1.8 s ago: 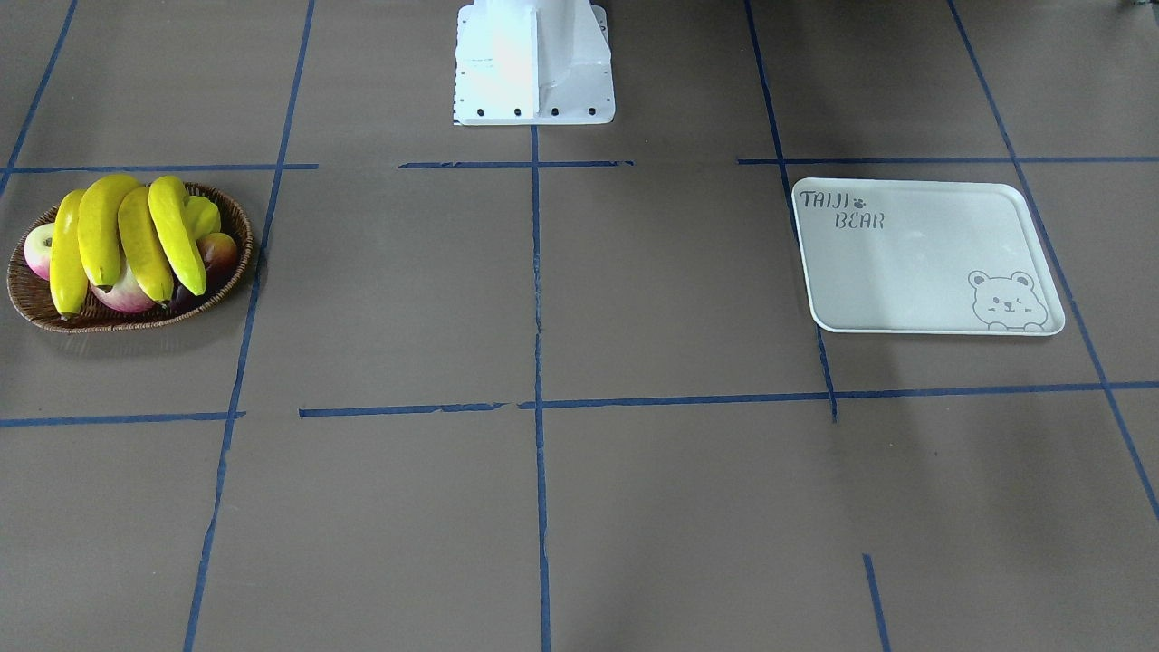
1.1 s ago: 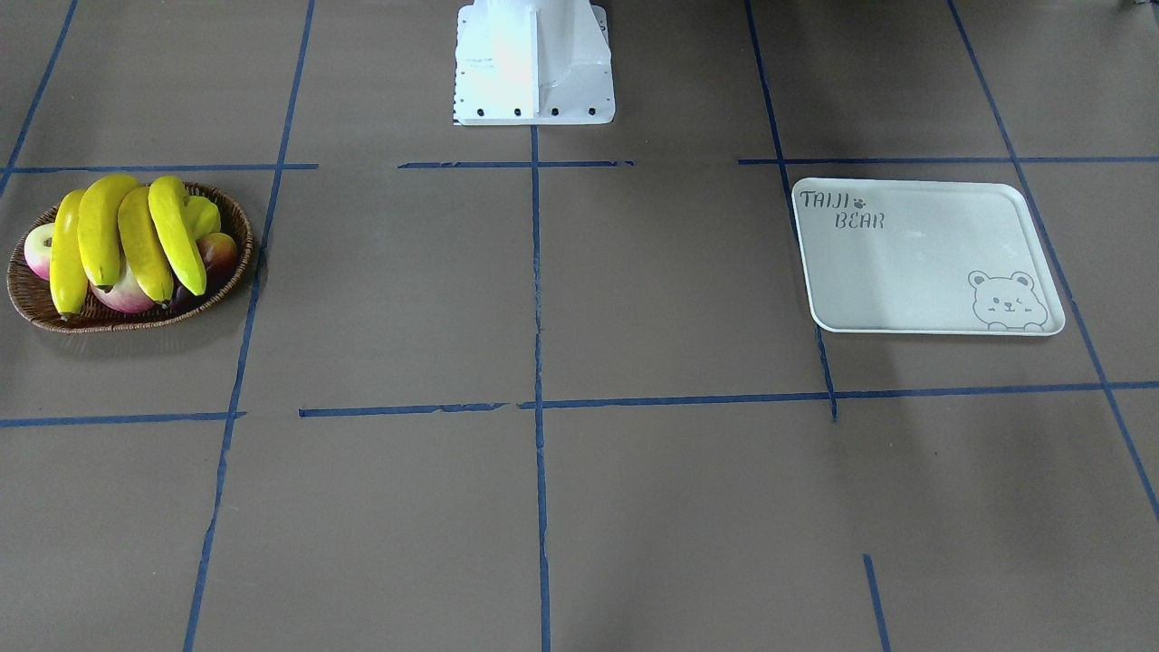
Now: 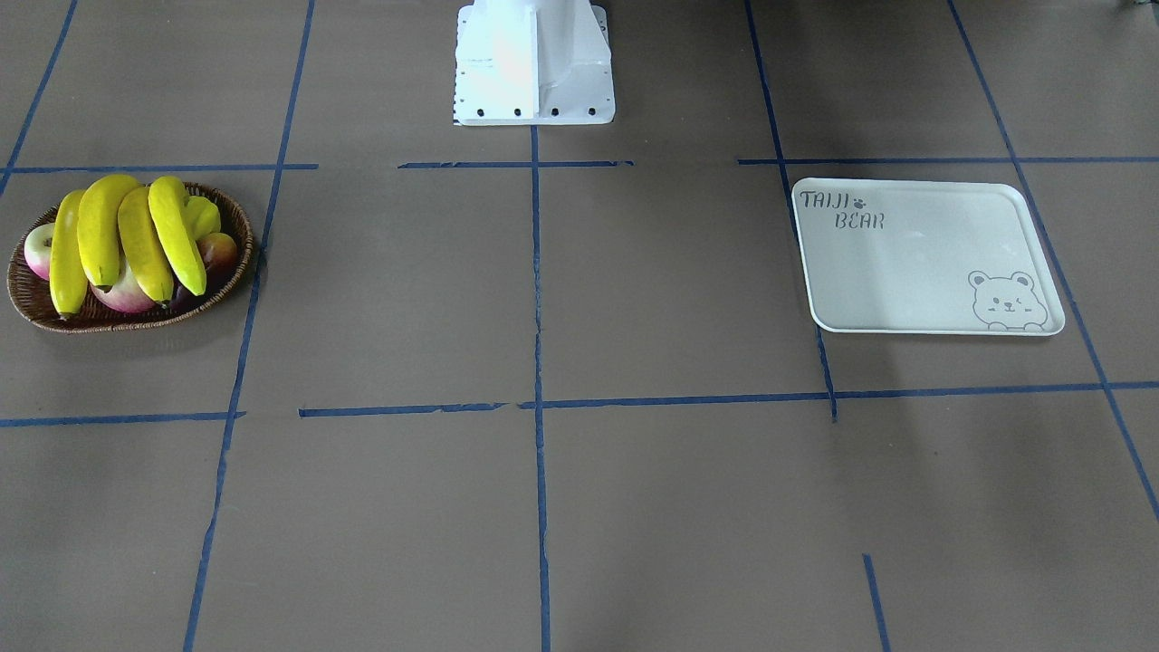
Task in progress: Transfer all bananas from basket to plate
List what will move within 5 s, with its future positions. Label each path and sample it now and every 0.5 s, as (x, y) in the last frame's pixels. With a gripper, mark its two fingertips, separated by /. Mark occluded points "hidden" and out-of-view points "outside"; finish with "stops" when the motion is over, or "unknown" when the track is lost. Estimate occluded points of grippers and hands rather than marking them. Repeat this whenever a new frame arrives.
yellow banana: (176, 234) (176, 234) (176, 234) (176, 234) (176, 233) (173, 219) (170, 206) (196, 198) (308, 210) (419, 221) (464, 227)
robot's left gripper: outside outside outside outside outside outside outside outside outside (1067, 277)/(1011, 288) (822, 266)/(774, 291)
robot's right gripper: outside (124, 300)/(34, 328) (237, 265)/(157, 285) (234, 239)/(160, 253) (218, 240)/(153, 256) (185, 245)/(153, 253) (168, 228)/(134, 235) (202, 200)/(167, 208) (307, 221)/(274, 228) (414, 244)/(384, 252) (496, 235)/(465, 244)

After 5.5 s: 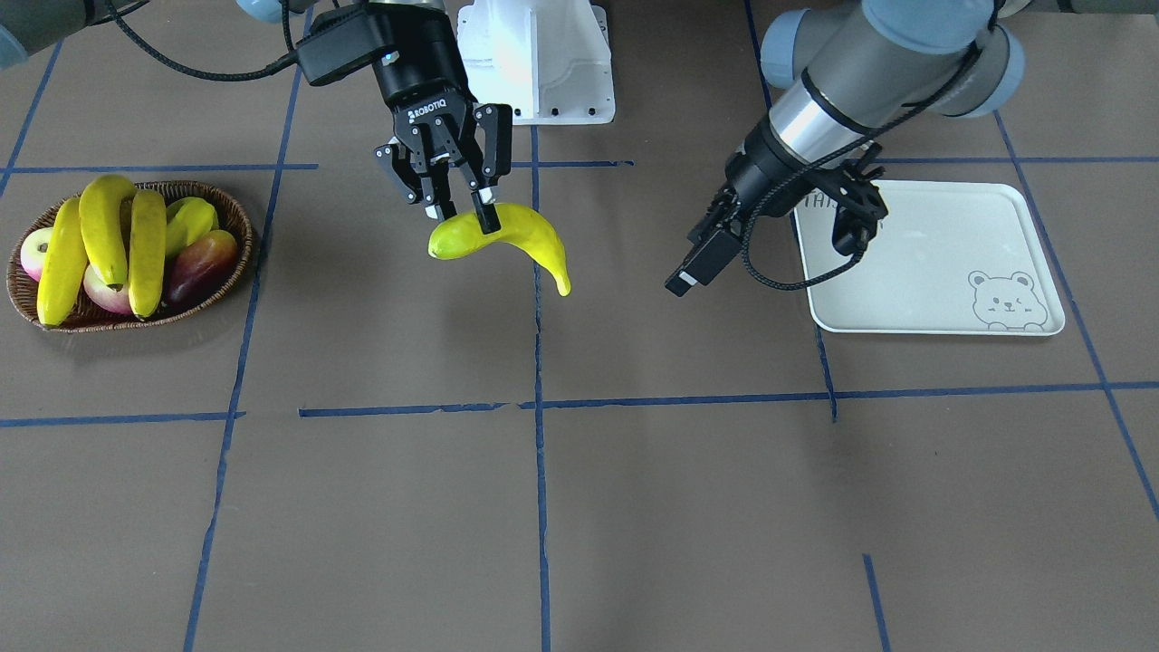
yellow banana: (507, 234) (513, 230) (520, 226) (526, 224) (534, 228) (541, 232) (642, 236) (793, 241) (911, 235) (998, 235) (1006, 253)
robot's left gripper: (693, 245)/(673, 289) (597, 225)/(589, 276) (566, 214)/(556, 264) (553, 207)/(542, 254) (546, 225)/(541, 247) (555, 232)/(552, 255) (643, 264)/(637, 286) (814, 267)/(802, 281) (985, 252)/(962, 259) (1048, 268)/(1023, 274) (1055, 279)/(1029, 284)
robot's right gripper: (490, 236)/(459, 245) (499, 227)/(468, 236) (510, 219)/(478, 229) (512, 219)/(480, 229) (512, 218)/(480, 228) (532, 193)/(456, 218) (513, 135)/(433, 167) (441, 135)/(358, 155) (341, 174)/(258, 183) (282, 191)/(197, 198) (271, 192)/(186, 199)

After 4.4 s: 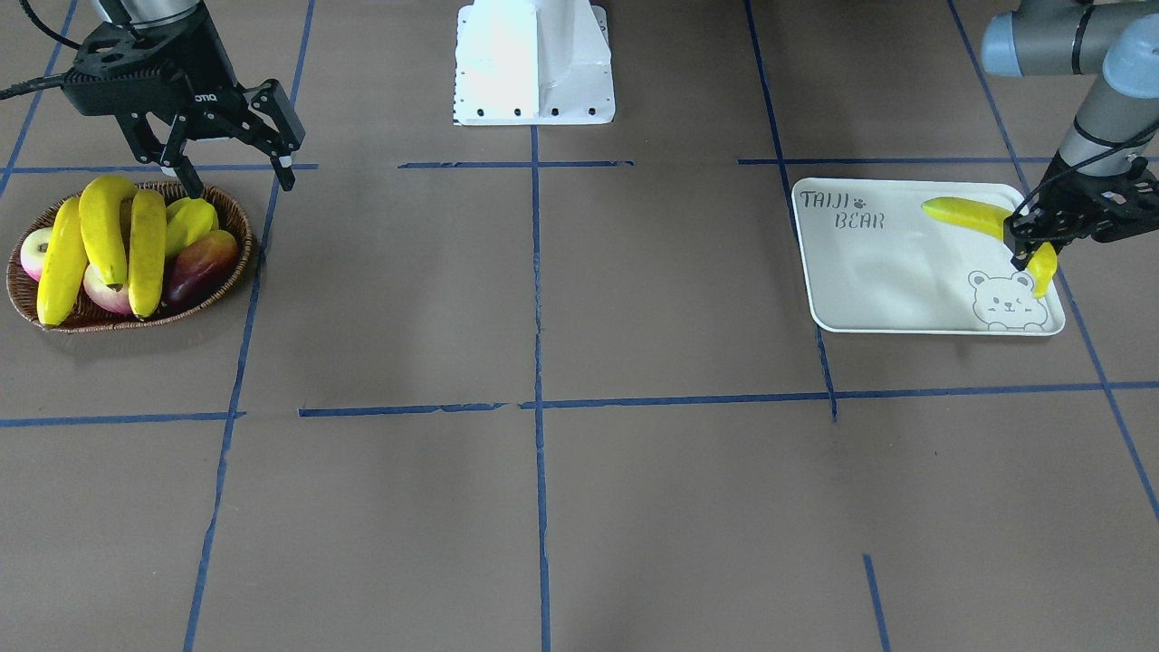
yellow banana: (996, 230) (1004, 248) (1009, 261) stops
robot's left gripper: (1041, 260)/(1016, 266) (1055, 278)/(1030, 284) (1060, 275)/(1006, 284) (1032, 258)/(979, 262) (1016, 249)/(959, 255) stops
robot's right gripper: (289, 188)/(204, 196) (274, 193)/(189, 199) (261, 194)/(174, 201) (178, 209)/(86, 217) (142, 232)/(56, 240) (127, 237)/(60, 250) (118, 241)/(62, 255) (118, 246)/(63, 261) (127, 243)/(74, 258) (127, 246)/(81, 259) (126, 247)/(96, 256)

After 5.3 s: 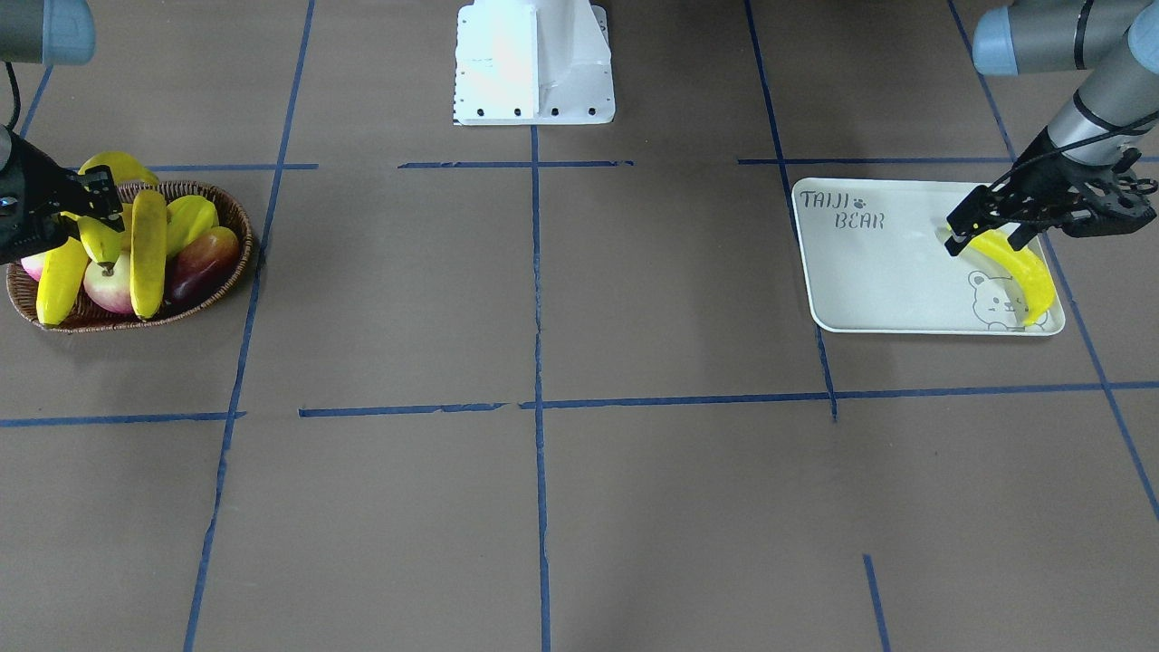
yellow banana: (103, 201) (153, 196) (205, 191) (345, 222) (455, 244) (497, 246) (499, 242) (499, 239) (502, 238) (534, 257) (566, 276)
robot's left gripper: (1008, 247)/(950, 251) (1002, 251)/(944, 255) (910, 272)/(853, 282) (774, 251)/(731, 278) (658, 219)/(636, 265) (580, 243)/(574, 295) (542, 237)/(537, 290) (518, 222)/(510, 272) (509, 239)/(505, 266) (515, 251)/(515, 275) (564, 276)/(564, 300)
robot's right gripper: (121, 227)/(92, 237) (127, 181)/(94, 190) (200, 219)/(165, 226) (343, 259)/(308, 265) (450, 242)/(415, 249) (485, 238)/(449, 244) (489, 234)/(452, 241) (488, 235)/(451, 242) (489, 233)/(452, 240) (509, 206)/(434, 223) (480, 129)/(396, 160)

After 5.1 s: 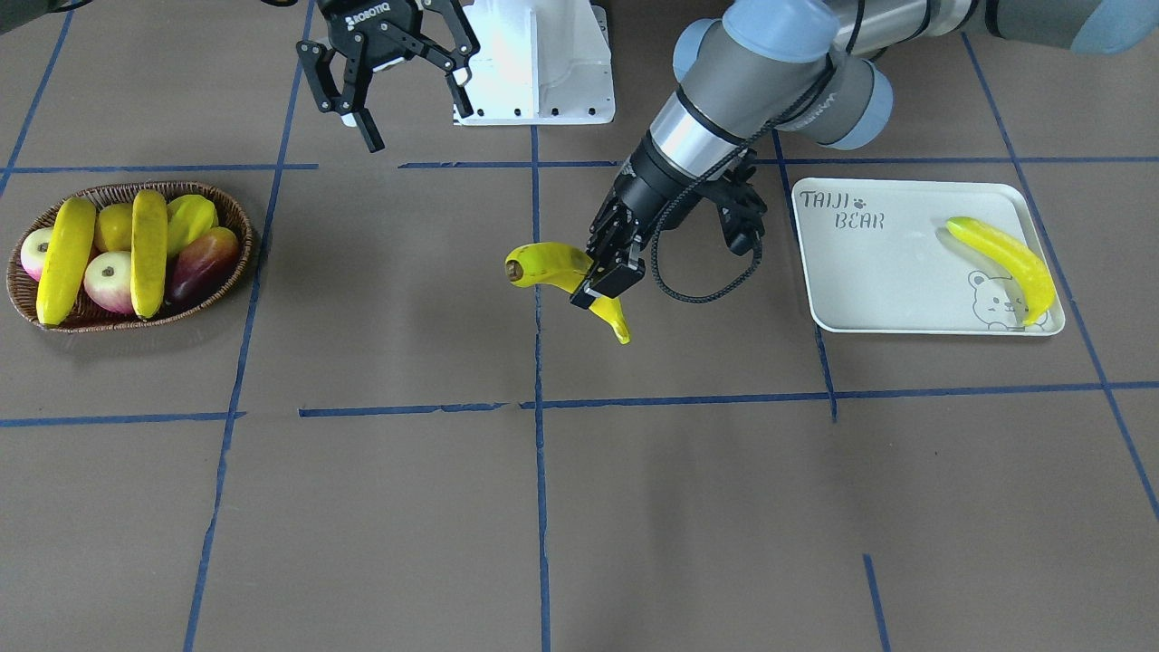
yellow banana: (570, 279) (699, 264) (828, 248) (883, 247) (914, 251) (945, 255) (951, 257) stops
robot's left gripper: (577, 279)/(576, 303) (702, 274)/(694, 292) (855, 269)/(839, 278) (962, 272)/(939, 280) (971, 276)/(946, 284) (985, 279)/(959, 286) (999, 270)/(956, 279) (994, 248)/(932, 257) (979, 239)/(914, 249) stops
robot's right gripper: (468, 123)/(385, 154) (323, 155)/(229, 174) (199, 205)/(103, 215) (136, 230)/(46, 236) (112, 232)/(24, 237) (110, 232)/(23, 237) (108, 231)/(20, 236) (93, 235)/(8, 240) (81, 265)/(3, 270) (83, 285)/(9, 286) (79, 291)/(8, 291)

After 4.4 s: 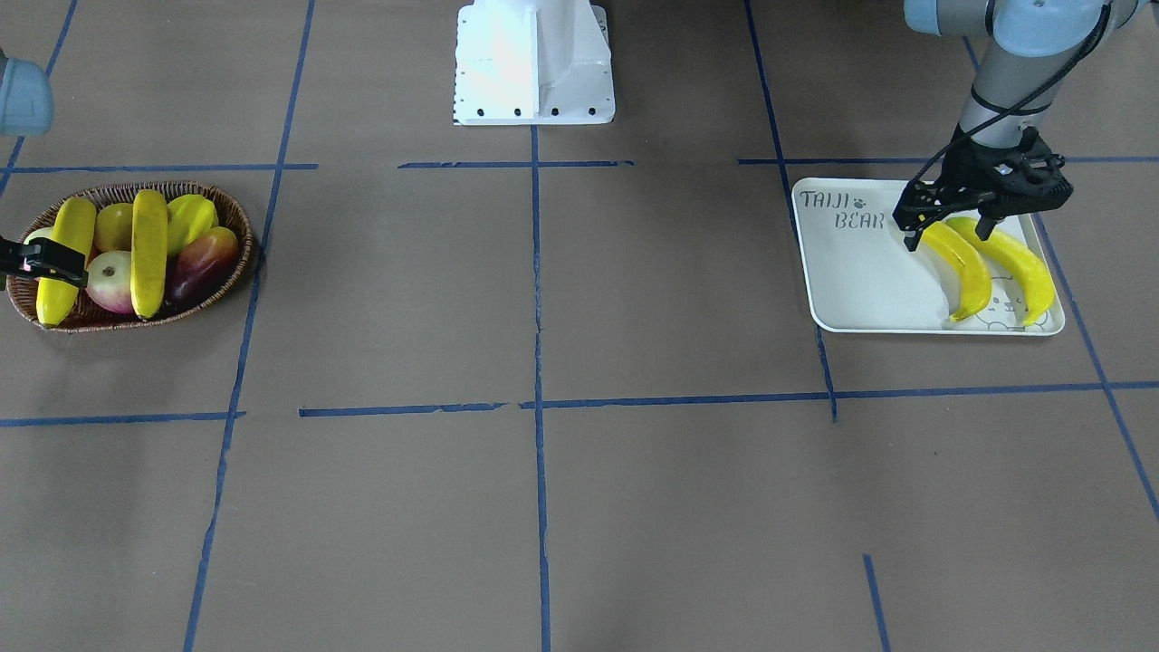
yellow banana: (63, 261) (63, 261) (63, 261) (63, 258) (64, 251) (65, 242) (141, 243) (222, 245) (302, 245) (379, 236) (455, 227)
robot's left gripper: (976, 238)/(911, 247) (975, 237)/(909, 246) (976, 237)/(909, 246) (976, 237)/(910, 246) (977, 237)/(911, 246) (976, 237)/(910, 247) (943, 234)/(877, 244) (841, 207)/(781, 219) (752, 189)/(710, 219) (698, 210)/(682, 255) (639, 220)/(641, 274)
robot's right gripper: (84, 280)/(9, 283) (80, 290)/(7, 290) (78, 293)/(14, 292) (81, 293)/(22, 293) (82, 296)/(47, 296) (84, 282)/(50, 285) (81, 254)/(46, 258) (146, 254)/(105, 259) (314, 271)/(268, 278) (425, 259)/(382, 266) (463, 228)/(421, 240)

